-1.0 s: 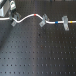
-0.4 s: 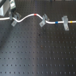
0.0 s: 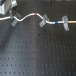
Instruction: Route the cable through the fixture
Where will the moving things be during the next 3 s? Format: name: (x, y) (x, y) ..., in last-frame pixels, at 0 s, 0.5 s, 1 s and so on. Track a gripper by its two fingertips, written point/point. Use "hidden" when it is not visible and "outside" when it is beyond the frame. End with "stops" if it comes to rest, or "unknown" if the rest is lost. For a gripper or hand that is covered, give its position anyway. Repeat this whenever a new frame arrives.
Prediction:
white cable with colored bands: (38, 15) (38, 14) (38, 13) (38, 13) (38, 13) stops
robot gripper: (12, 19)/(13, 18) (12, 14)/(12, 14) (12, 13)/(13, 12) (13, 15)/(14, 14) (13, 15)/(14, 14) (13, 16)/(14, 15) (13, 16)/(14, 15)

